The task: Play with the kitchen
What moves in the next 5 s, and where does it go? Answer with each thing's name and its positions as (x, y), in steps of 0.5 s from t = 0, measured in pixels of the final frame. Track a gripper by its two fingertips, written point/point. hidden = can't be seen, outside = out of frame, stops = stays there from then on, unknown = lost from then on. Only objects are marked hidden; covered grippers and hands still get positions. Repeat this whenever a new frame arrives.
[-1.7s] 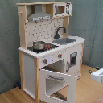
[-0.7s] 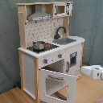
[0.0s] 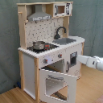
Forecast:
gripper: (77, 55)/(84, 56) (74, 46)/(81, 48) (71, 38)/(78, 42) (68, 33)/(75, 38) (64, 29)/(71, 35) (61, 27)/(67, 34) (57, 26)/(63, 34) (54, 28)/(60, 36) (53, 30)/(59, 38) (52, 30)/(58, 38) (51, 30)/(58, 37)

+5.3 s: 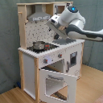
small silver pot: (39, 45) (39, 45) (39, 45) (39, 45) (39, 45) (39, 45) (39, 45) (39, 45) (39, 45) (40, 45) (42, 44)
gripper: (50, 31)/(57, 37) (48, 32)/(56, 37) (47, 33)/(55, 38) (45, 35)/(54, 39) (44, 37)/(53, 40) (43, 39)/(52, 42) (42, 40)/(51, 42) (42, 42)/(50, 44) (41, 47)/(49, 48) (45, 47)/(45, 47) (48, 44)/(48, 44)

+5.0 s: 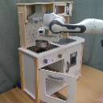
small silver pot: (42, 44) (45, 39) (49, 35) (52, 35) (55, 35) (58, 35) (61, 35) (63, 36) (64, 36) (65, 36) (66, 37)
gripper: (48, 44)/(48, 44) (51, 40)/(51, 40) (55, 36)/(55, 36) (59, 34)/(59, 34) (61, 35)/(61, 35) (64, 35)/(64, 35) (66, 36)/(66, 36) (68, 36)/(68, 36) (70, 36)/(70, 36) (71, 36)/(71, 36) (71, 38)/(71, 38)

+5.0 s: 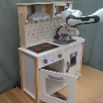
small silver pot: (66, 37) (66, 38) (65, 40) (64, 41) (64, 43) stops
gripper: (71, 38)/(71, 38) (70, 40)/(70, 40) (69, 41)/(69, 41) (68, 42)/(68, 42) (65, 41)/(71, 43) (63, 39)/(69, 42) (61, 36)/(68, 39) (62, 33)/(68, 36) (62, 30)/(69, 33) (61, 30)/(68, 34) (58, 31)/(66, 35)

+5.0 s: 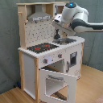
gripper: (58, 31)/(66, 35) (54, 33)/(62, 37) (50, 35)/(58, 40) (46, 38)/(55, 43) (44, 42)/(52, 47) (43, 47)/(51, 51) (42, 56)/(51, 59) (42, 66)/(50, 67) (45, 67)/(53, 67) (50, 64)/(57, 63) (54, 62)/(61, 61)

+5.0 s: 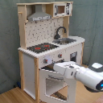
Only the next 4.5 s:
gripper: (54, 62)/(61, 61) (57, 61)/(64, 60) (60, 61)/(67, 59) (63, 60)/(70, 58) (65, 59)/(72, 57) (68, 56)/(74, 55) (70, 53)/(76, 51) (71, 50)/(78, 48) (72, 50)/(78, 49) (69, 52)/(75, 50)

